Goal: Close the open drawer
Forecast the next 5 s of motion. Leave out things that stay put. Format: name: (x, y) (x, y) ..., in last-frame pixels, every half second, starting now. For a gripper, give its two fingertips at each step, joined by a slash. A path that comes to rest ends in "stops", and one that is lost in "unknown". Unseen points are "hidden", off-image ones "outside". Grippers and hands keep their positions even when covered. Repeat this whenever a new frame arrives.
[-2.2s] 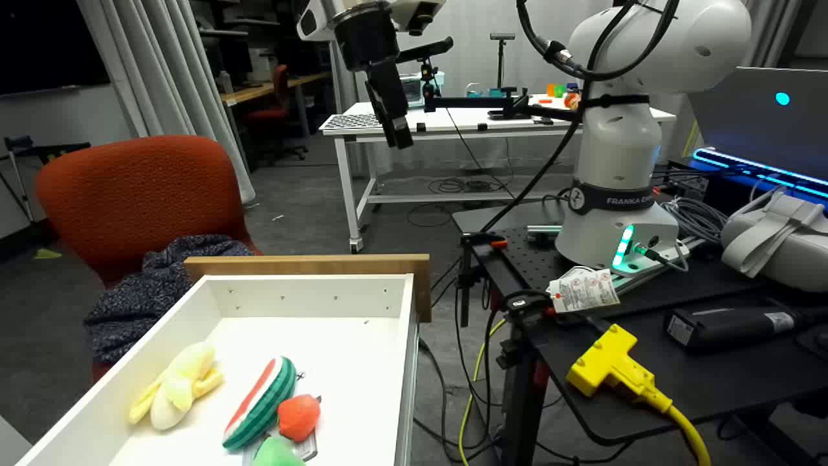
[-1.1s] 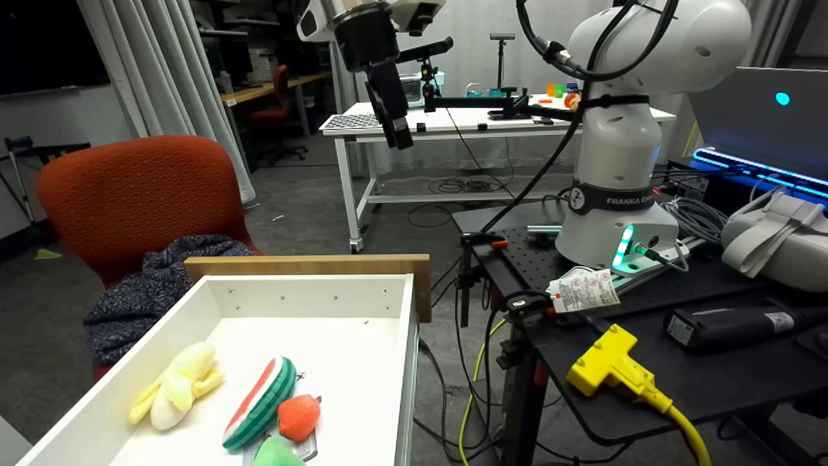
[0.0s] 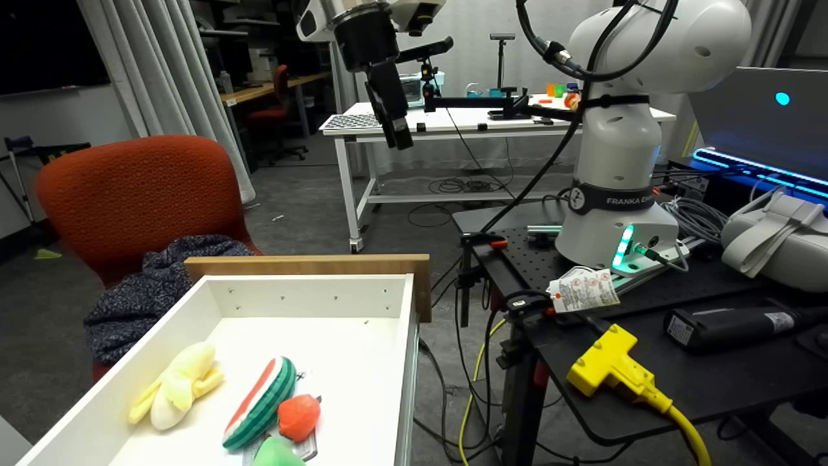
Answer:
yellow plush banana: (177, 386) (177, 386) (177, 386) (177, 386) (177, 386) (177, 386) (177, 386) (177, 386) (177, 386) (177, 387) (161, 408)
plush watermelon slice: (260, 404) (260, 404) (260, 404) (260, 404) (260, 404) (260, 404) (260, 404) (260, 404) (260, 404) (260, 405) (250, 425)
red plush fruit: (299, 417) (299, 417) (299, 417) (299, 417) (299, 417) (299, 417) (299, 417) (299, 417) (299, 417) (299, 418) (289, 442)
gripper: (395, 145)/(405, 148) (353, 145)/(359, 155) (338, 148)/(342, 161) (298, 136)/(293, 152) (281, 159)/(271, 177) (286, 191)/(278, 212) (291, 202)/(284, 224) (292, 204)/(285, 226) (293, 226)/(288, 249) (291, 254)/(289, 268) (291, 274)/(291, 275)

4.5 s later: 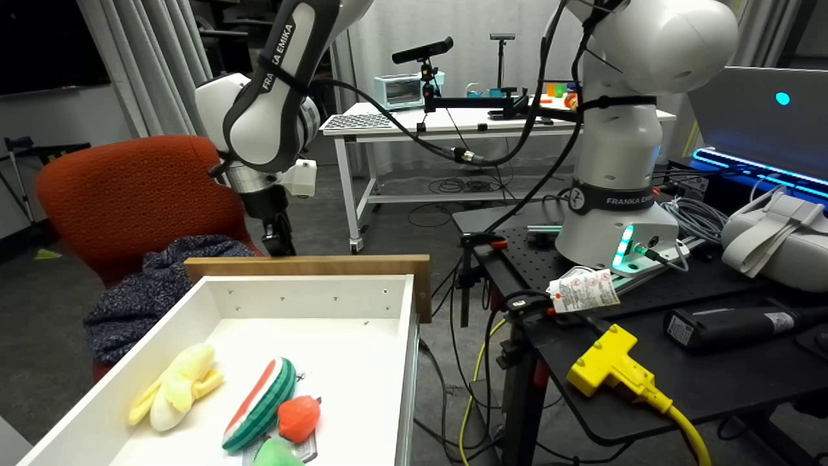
white drawer with wooden front: (263, 370) (257, 377) (250, 386) (241, 401) (229, 422) (214, 447) hidden hidden hidden hidden hidden
yellow plush banana: (177, 387) (159, 410) (138, 438) (124, 457) hidden hidden hidden hidden hidden hidden hidden
plush watermelon slice: (260, 405) (250, 426) (239, 449) (234, 463) hidden hidden hidden hidden hidden hidden hidden
red plush fruit: (299, 418) (288, 444) (282, 460) hidden hidden hidden hidden hidden hidden hidden hidden
gripper: (291, 255)/(290, 268) (291, 275)/(291, 275) (291, 294)/(291, 294) (279, 325)/(279, 325) (233, 379)/(233, 379) (196, 436)/(197, 437) outside outside outside outside (153, 463)/(153, 463)

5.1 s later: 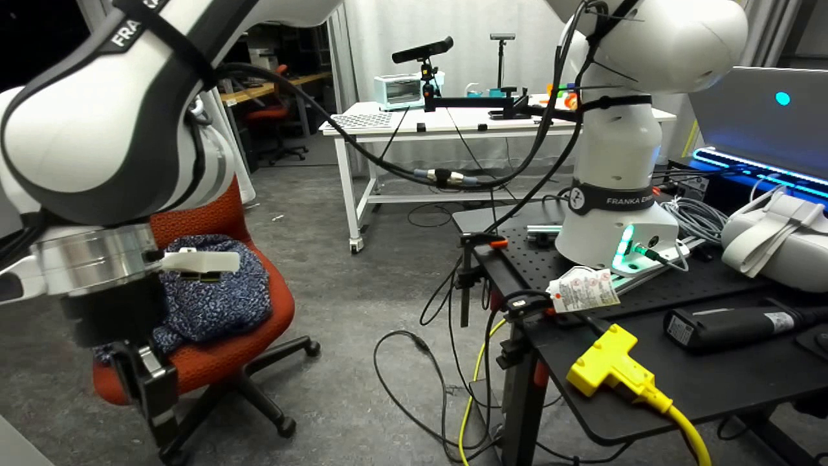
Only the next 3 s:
gripper: (170, 437)/(170, 438) (213, 379)/(214, 379) (257, 320)/(278, 333) (270, 262)/(316, 290) (258, 219)/(310, 248) (268, 206)/(323, 233) (269, 206)/(323, 233)

